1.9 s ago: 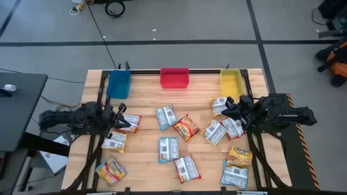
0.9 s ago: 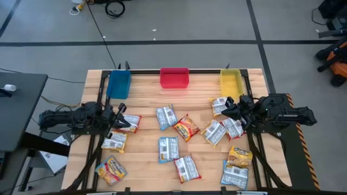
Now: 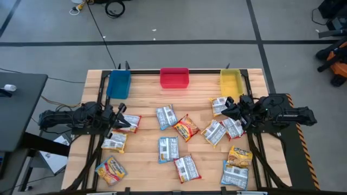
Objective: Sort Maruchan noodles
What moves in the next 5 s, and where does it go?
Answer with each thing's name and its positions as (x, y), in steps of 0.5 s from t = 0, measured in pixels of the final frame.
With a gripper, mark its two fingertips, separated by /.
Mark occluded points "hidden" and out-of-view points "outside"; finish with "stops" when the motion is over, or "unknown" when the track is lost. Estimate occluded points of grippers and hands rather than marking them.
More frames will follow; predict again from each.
robot's right gripper: (221, 112)/(221, 111) (216, 102)/(216, 101) (216, 108)/(216, 107) (218, 106)/(217, 105) (216, 104)/(216, 104) (209, 112)/(208, 112) (200, 125)/(200, 125) (196, 132)/(196, 131) (209, 138)/(206, 131) (217, 141)/(212, 134) (213, 135)/(213, 133)

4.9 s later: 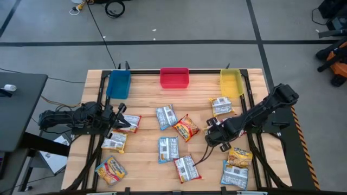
yellow noodle packet: (215, 132) (206, 119) (201, 113) (197, 109) (197, 109) (197, 109) (197, 109) (197, 109) (195, 109) (192, 110) (178, 106)
robot's right gripper: (214, 137)/(212, 133) (204, 120)/(204, 120) (192, 111)/(192, 110) (198, 117)/(197, 111) (200, 118)/(199, 112) (198, 117)/(197, 111) (200, 117)/(199, 108) (200, 117)/(199, 109) (199, 117)/(198, 109) (193, 116)/(193, 110) (182, 113)/(182, 112)

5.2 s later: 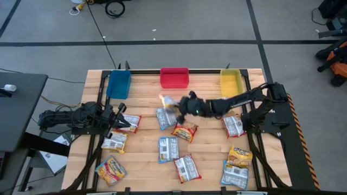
yellow noodle packet: (170, 103) (171, 79) (170, 70) (167, 69) (165, 69) (166, 73) (168, 76) (169, 77) stops
robot's right gripper: (173, 104)/(174, 103) (172, 74)/(173, 74) (175, 67)/(175, 67) (158, 69)/(159, 69) (164, 69)/(165, 69) (165, 73)/(165, 74) (169, 76)/(169, 76) (168, 76)/(169, 76) (172, 80)/(172, 80) (172, 79)/(172, 79) (169, 80)/(173, 81)

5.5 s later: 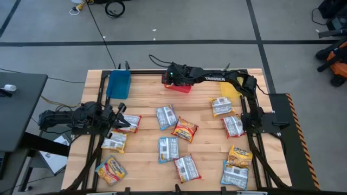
yellow noodle packet: (170, 79) (169, 79) (168, 78) (164, 74) (165, 77) (174, 87) (179, 89) (183, 86) (183, 82) (182, 79) (179, 79)
red plastic bin: (178, 82) (178, 83) (176, 84) (173, 85) (172, 86) (172, 87) (174, 87) (181, 85) (183, 84) stops
robot's right gripper: (167, 81)/(174, 82) (166, 84)/(172, 85) (166, 82)/(166, 82) (161, 79)/(161, 80) (158, 81)/(158, 81) (172, 90)/(172, 90) (176, 90)/(176, 90) (176, 84)/(176, 84) (178, 78)/(179, 78) stops

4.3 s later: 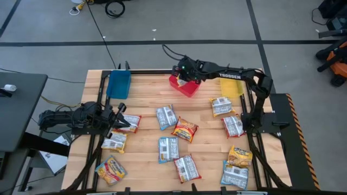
yellow noodle packet: (183, 79) (180, 79) (178, 79) (176, 80) (176, 81) (175, 82) stops
robot's left gripper: (131, 125)/(130, 126) (131, 125)/(130, 126) (131, 125)/(130, 126) (131, 125)/(130, 126) (131, 125)/(130, 126) (131, 125)/(130, 126) (131, 125)/(130, 126) (130, 122)/(130, 123) (141, 106)/(141, 106) (155, 87)/(155, 87) (162, 88)/(162, 89)
robot's right gripper: (180, 76)/(180, 76) (178, 76)/(178, 76) (175, 80)/(175, 80) (174, 87)/(174, 87) (174, 88)/(175, 87) (177, 84)/(180, 81) (185, 86)/(187, 81) (184, 81)/(185, 76) (182, 83)/(184, 78) stops

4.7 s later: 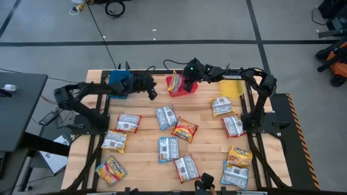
yellow noodle packet: (175, 82) (174, 85) (173, 88) (173, 89) (172, 89) (172, 90) (172, 89) (172, 89) (172, 89) (171, 88) (168, 87)
red plastic bin: (182, 85) (182, 89) (182, 94) (182, 95) (183, 94) (183, 93) (183, 92) (183, 93) (183, 93) (182, 90) (179, 85)
robot's left gripper: (157, 84)/(157, 85) (166, 89)/(166, 89) (167, 86)/(168, 86) (167, 90)/(167, 90) (169, 95)/(169, 95) (167, 91)/(167, 91) (167, 95)/(168, 95) (165, 93)/(165, 94) (165, 104)/(165, 104) (165, 122)/(165, 122) (162, 124)/(162, 124)
robot's right gripper: (183, 80)/(185, 76) (177, 87)/(180, 84) (175, 91)/(177, 86) (180, 93)/(182, 88) (173, 94)/(175, 90) (178, 91)/(180, 86) (175, 93)/(176, 88) (177, 92)/(179, 87) (183, 102)/(184, 97) (194, 108)/(194, 102) (189, 99)/(190, 93)

